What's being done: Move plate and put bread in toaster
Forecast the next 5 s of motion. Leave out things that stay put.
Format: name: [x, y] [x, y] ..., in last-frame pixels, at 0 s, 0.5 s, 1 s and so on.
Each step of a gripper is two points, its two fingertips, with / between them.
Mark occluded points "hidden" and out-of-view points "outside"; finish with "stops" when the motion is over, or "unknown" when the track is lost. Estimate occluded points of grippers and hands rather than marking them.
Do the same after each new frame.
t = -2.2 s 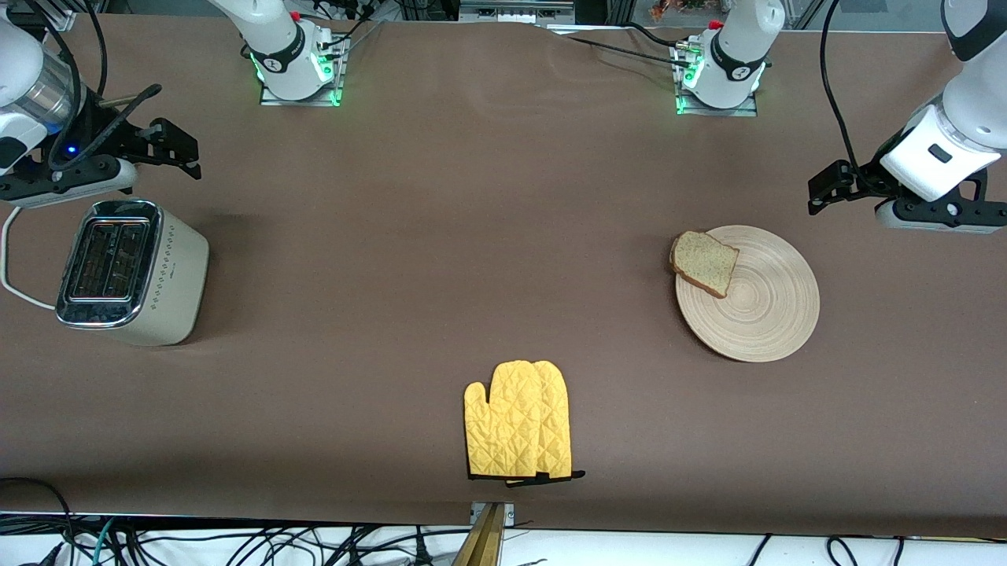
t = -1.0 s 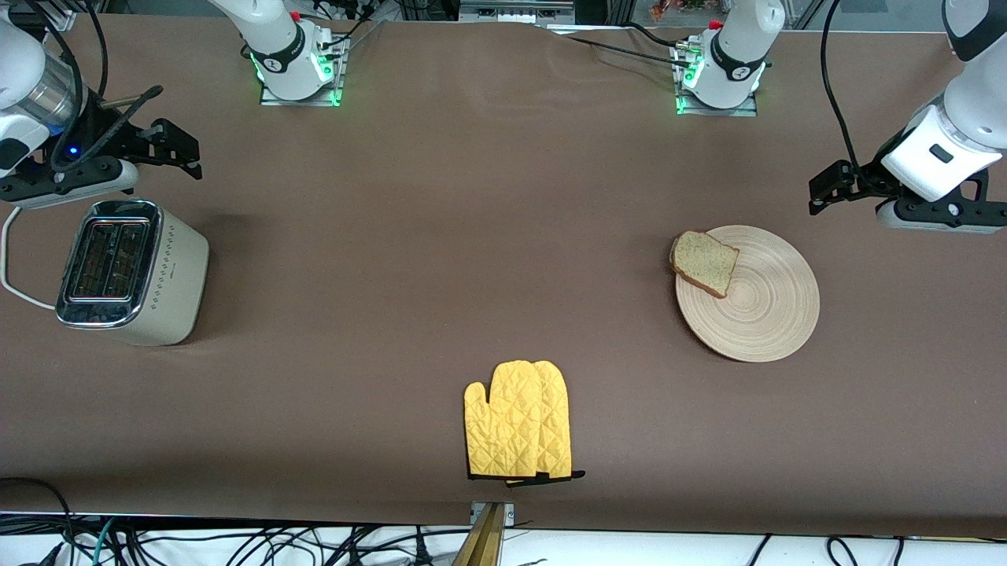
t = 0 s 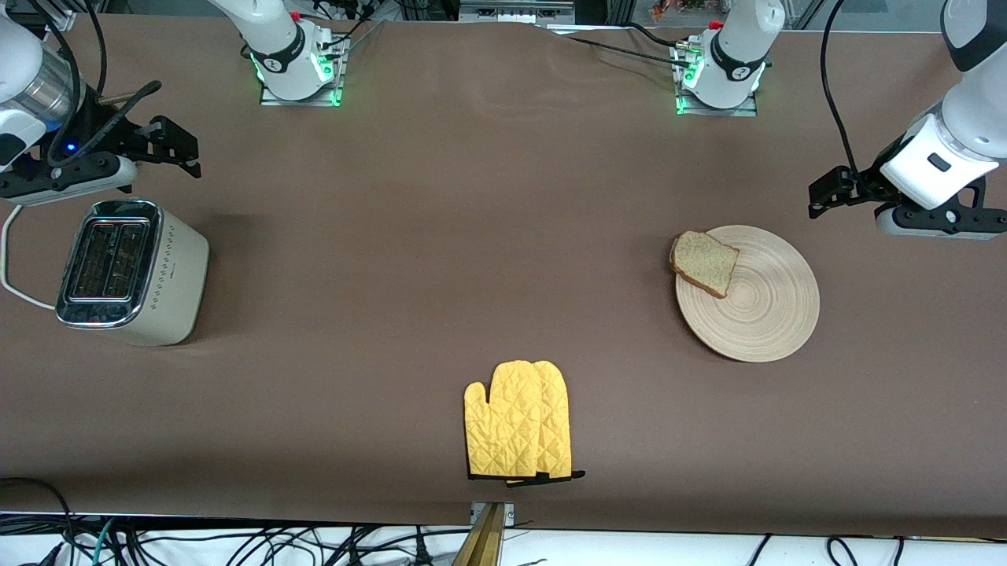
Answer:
round wooden plate: [747, 292] [747, 292] [747, 292] [747, 292] [747, 292] [747, 292] [743, 293] [731, 294] [679, 294] [602, 292] [530, 286]
slice of bread: [703, 263] [703, 263] [703, 263] [703, 263] [703, 263] [703, 263] [698, 264] [686, 265] [636, 261] [561, 257] [489, 254]
robot's left gripper: [813, 212]/[873, 216] [815, 213]/[875, 216] [826, 220]/[881, 221] [856, 250]/[890, 252] [833, 271]/[849, 280] [804, 286]/[812, 292] [799, 287]/[800, 289] [790, 286]/[790, 287] [742, 287]/[742, 288] [659, 293]/[659, 294] [589, 282]/[590, 283]
robot's right gripper: [132, 187]/[195, 173] [132, 187]/[195, 173] [131, 188]/[194, 173] [132, 189]/[195, 174] [134, 192]/[197, 177] [134, 192]/[197, 177] [136, 193]/[198, 178] [137, 194]/[199, 179] [137, 194]/[199, 178] [138, 194]/[199, 179] [149, 210]/[209, 195]

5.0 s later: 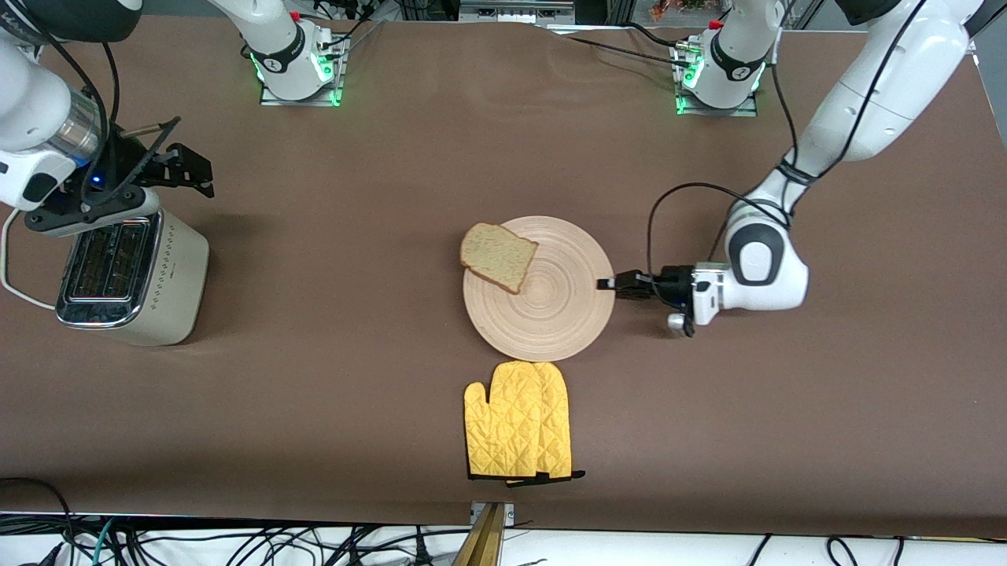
round wooden plate: [538, 289] [519, 278] stops
slice of bread: [497, 256] [482, 248] [480, 244] [480, 244] [480, 244] [480, 244] [480, 244] [480, 244] [480, 244] [468, 245] [428, 249]
robot's left gripper: [595, 284]/[596, 285] [567, 271]/[569, 272] [569, 272]/[572, 275] [587, 277]/[598, 290] [657, 273]/[676, 291] [747, 258]/[783, 278] [788, 218]/[851, 230] [829, 207]/[892, 212] [826, 198]/[889, 203] stops
robot's right gripper: [148, 208]/[208, 193] [160, 226]/[219, 211] [174, 228]/[231, 212] [229, 243]/[281, 230] [323, 257]/[366, 253] [400, 250]/[436, 254] [425, 247]/[458, 255] [431, 241]/[458, 248] [440, 235]/[461, 240] [447, 237]/[454, 239] [449, 233]/[453, 234]

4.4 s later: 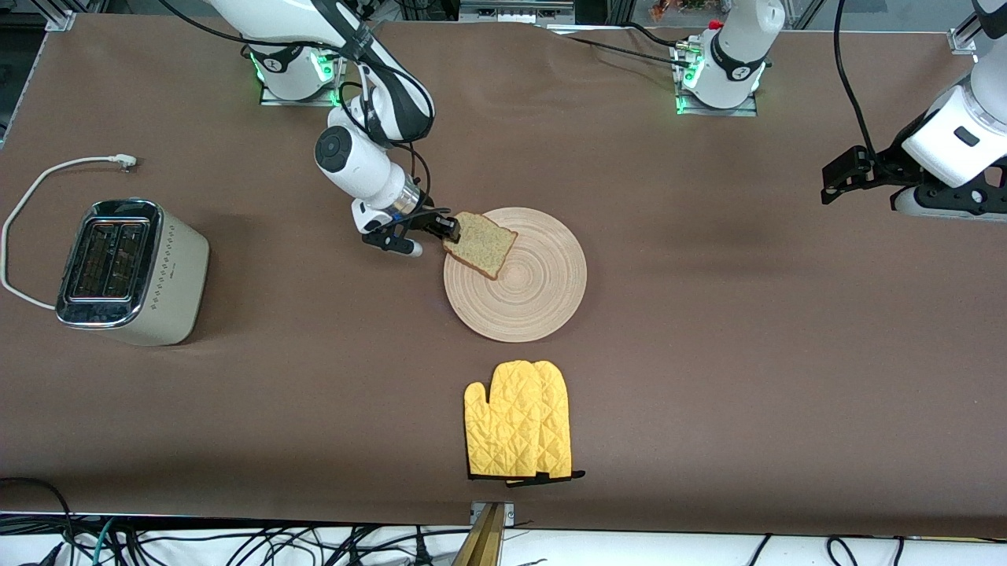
slice of bread: [480, 244] [440, 248] [399, 253] [347, 258] [229, 263] [125, 240] [81, 236] [87, 246] [90, 258] [94, 264] hidden
robot's right gripper: [444, 236]/[457, 239] [450, 237]/[453, 238] [407, 238]/[411, 238] [322, 253]/[326, 253] [187, 265]/[192, 264] [84, 244]/[89, 243] [43, 237]/[48, 236] [50, 248]/[55, 248] [54, 257]/[60, 257] [50, 271]/[55, 271] [70, 277]/[96, 277]

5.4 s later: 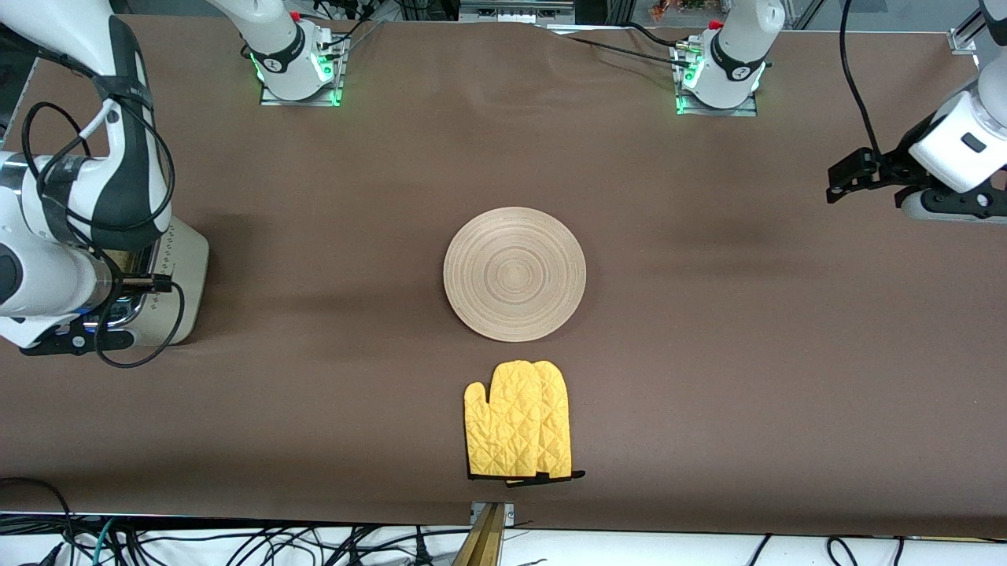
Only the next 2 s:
robot's left gripper: [833, 197]/[895, 200] [865, 201]/[923, 201] [878, 205]/[935, 207] [893, 216]/[951, 217] [889, 216]/[947, 219]
robot's right gripper: [99, 288]/[159, 286] [148, 278]/[208, 269] [143, 235]/[203, 224] [143, 204]/[203, 191] [143, 203]/[202, 190]

